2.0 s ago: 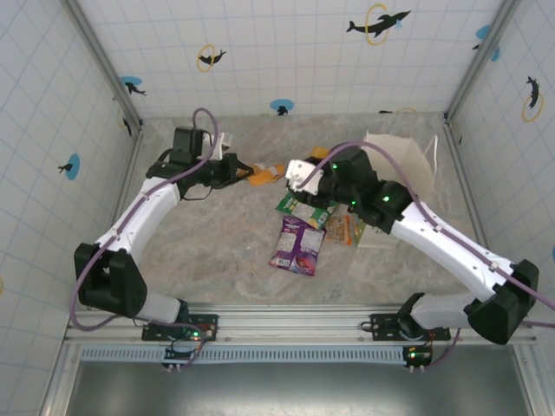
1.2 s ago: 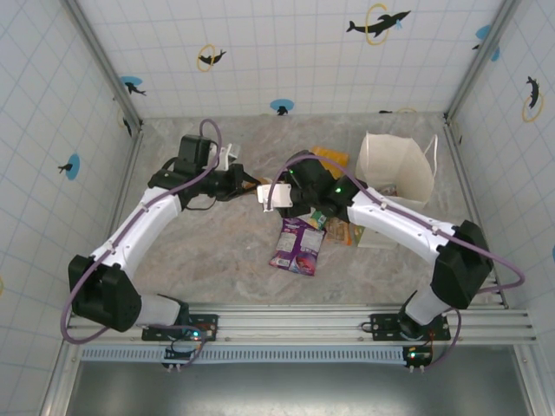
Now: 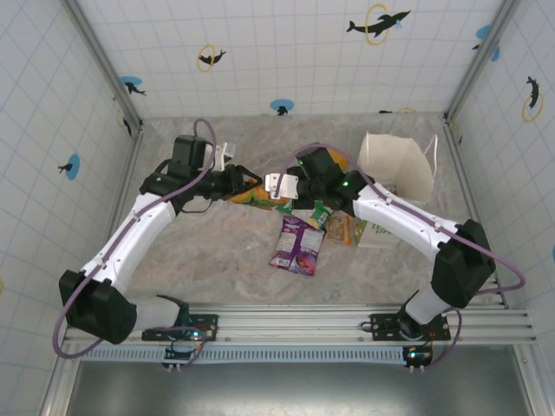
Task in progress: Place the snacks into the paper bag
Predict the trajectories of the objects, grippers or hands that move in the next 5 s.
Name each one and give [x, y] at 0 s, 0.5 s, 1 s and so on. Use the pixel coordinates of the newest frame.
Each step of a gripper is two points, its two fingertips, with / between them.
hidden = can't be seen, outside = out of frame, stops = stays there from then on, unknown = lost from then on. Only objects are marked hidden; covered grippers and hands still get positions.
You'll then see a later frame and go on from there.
orange and green snack bag: [262, 196] [267, 198] [266, 201] [264, 198] [266, 201] [264, 204] [266, 195] [297, 150] [359, 122] [398, 129] [388, 152]
robot's left gripper: [250, 186]/[261, 181] [229, 183]/[244, 188] [233, 198]/[245, 209] [245, 207]/[245, 207] [243, 212]/[243, 212] [244, 210]/[244, 210] [243, 200]/[246, 206] [229, 170]/[246, 183] [235, 164]/[253, 171] [248, 168]/[265, 175] [248, 168]/[265, 175]
robot's right gripper: [280, 189]/[280, 189] [284, 194]/[284, 194] [280, 195]/[280, 195] [281, 192]/[281, 192] [285, 207]/[285, 188] [278, 211]/[277, 196] [277, 201]/[277, 198] [306, 160]/[306, 159] [375, 122]/[376, 121] [404, 146]/[404, 146] [406, 151]/[406, 151]

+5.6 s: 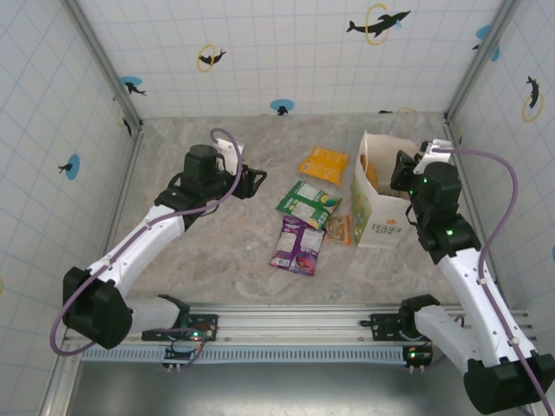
purple snack bag: [298, 246] [298, 246] [298, 246] [298, 246] [299, 247] [302, 248] [298, 243] [288, 226] [299, 196] [313, 170] [320, 168]
robot's left gripper: [248, 168]/[265, 174] [256, 192]/[269, 192] [277, 229]/[287, 228] [283, 227]/[294, 226] [282, 234]/[292, 233] [289, 237]/[293, 237] [291, 230]/[292, 230] [285, 215]/[286, 215] [292, 179]/[293, 179] [300, 163]/[301, 164] [303, 160]/[303, 162]
robot's right gripper: [400, 153]/[414, 155] [381, 162]/[396, 162] [370, 178]/[383, 178] [367, 183]/[379, 182] [365, 186]/[378, 185] [366, 186]/[379, 184] [368, 181]/[379, 179] [366, 174]/[380, 170] [361, 163]/[376, 151] [345, 158]/[357, 144] [339, 164]/[346, 148]

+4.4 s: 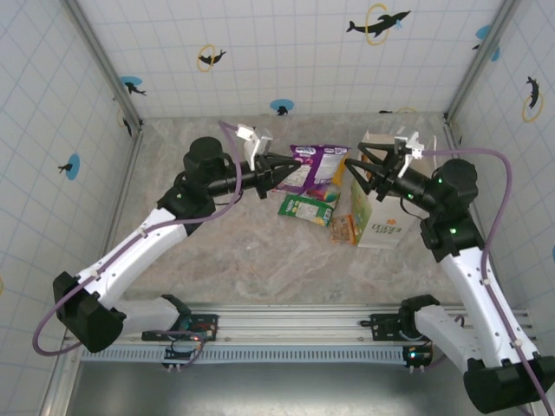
purple snack bag: [312, 171] [319, 168] [323, 166] [329, 160] [369, 113] [399, 123] [391, 149] [381, 166] [383, 172] [385, 177] [385, 178]
robot's left gripper: [299, 163]/[299, 164] [303, 161]/[303, 162] [304, 155]/[304, 156] [301, 145]/[304, 152] [281, 151]/[296, 158] [283, 168]/[297, 171] [285, 174]/[299, 175] [286, 178]/[299, 176] [285, 207]/[293, 195] [290, 225]/[295, 211] [301, 221]/[304, 208]
robot's right gripper: [347, 160]/[359, 146] [340, 161]/[349, 146] [333, 172]/[337, 159] [336, 163]/[337, 159] [370, 118]/[375, 115] [411, 122]/[416, 122] [390, 153]/[395, 152] [387, 152]/[402, 151] [392, 150]/[408, 149] [393, 155]/[408, 154] [389, 161]/[404, 160]

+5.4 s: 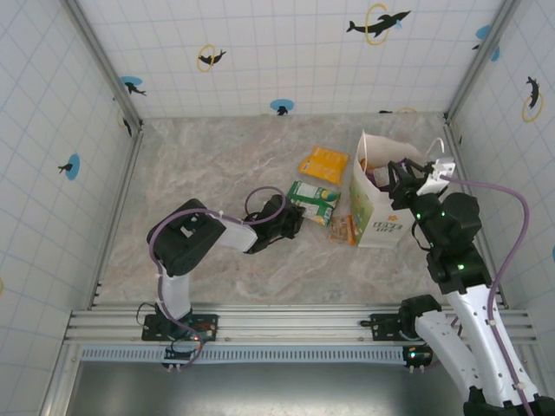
green snack bag: [311, 203] [312, 201] [306, 205] [287, 209] [271, 201] [282, 185] [294, 173] [306, 170] [316, 170] [326, 144] [395, 100]
robot's left gripper: [303, 215]/[304, 209] [304, 211]/[304, 209] [298, 208]/[298, 207] [280, 212]/[281, 211] [264, 206]/[265, 206] [263, 194]/[264, 195] [278, 175]/[279, 177] [286, 173]/[288, 175] [290, 164]/[291, 165] [273, 148]/[294, 164] [276, 164]/[298, 172]
robot's right gripper: [391, 163]/[406, 162] [394, 167]/[409, 165] [393, 167]/[409, 165] [377, 168]/[391, 164] [366, 160]/[379, 152] [344, 167]/[354, 155] [322, 176]/[331, 159] [314, 178]/[322, 158] [316, 172]/[317, 167] [330, 149]/[333, 144] [394, 113]/[399, 111]

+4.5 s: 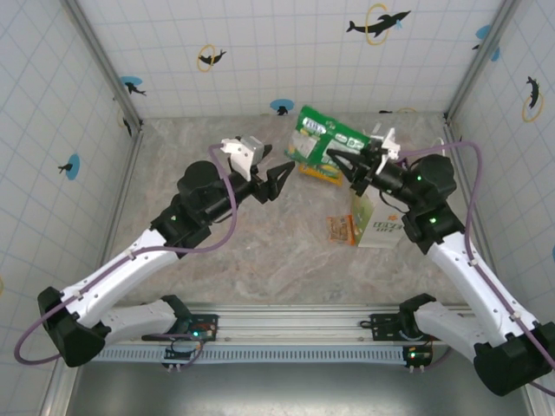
green snack bag: [326, 144] [395, 100] [405, 132] [391, 154] [385, 176] stops
robot's left gripper: [273, 148]/[294, 164] [276, 164]/[298, 172] [280, 168]/[301, 173] [282, 171]/[303, 176] [285, 180]/[302, 179] [286, 186]/[297, 178] [299, 174]/[308, 165] [301, 177]/[309, 167] [301, 173]/[309, 163] [308, 168]/[312, 161] [311, 165]/[311, 165]
robot's right gripper: [329, 150]/[332, 146] [393, 112]/[398, 111] [399, 144]/[404, 144] [387, 152]/[400, 153] [389, 151]/[403, 152] [381, 160]/[394, 159] [378, 160]/[391, 159] [375, 161]/[391, 158] [350, 173]/[362, 166] [342, 185]/[352, 180] [343, 187]/[353, 182]

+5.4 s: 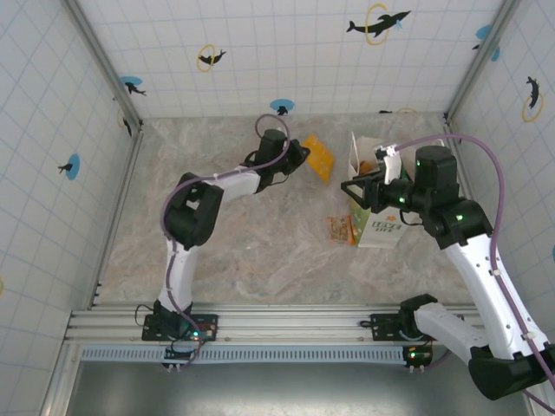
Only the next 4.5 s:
yellow snack bag: [317, 158] [303, 165] [290, 172] [288, 182] [291, 188] [299, 185] [311, 174] [324, 164] [384, 125] [392, 136]
robot's left gripper: [310, 152]/[310, 152] [294, 145]/[294, 145] [279, 166]/[279, 166] [276, 180]/[276, 180] [278, 190]/[278, 190] [280, 186]/[280, 186] [280, 182]/[280, 182] [267, 167]/[280, 182] [264, 168]/[281, 175] [268, 172]/[284, 175]
robot's right gripper: [342, 186]/[353, 181] [335, 174]/[344, 169] [325, 174]/[333, 167] [318, 183]/[329, 168] [314, 188]/[325, 171] [307, 204]/[310, 187] [308, 198]/[308, 195] [333, 174]/[334, 173] [391, 133]/[393, 133] [392, 152]/[394, 152]

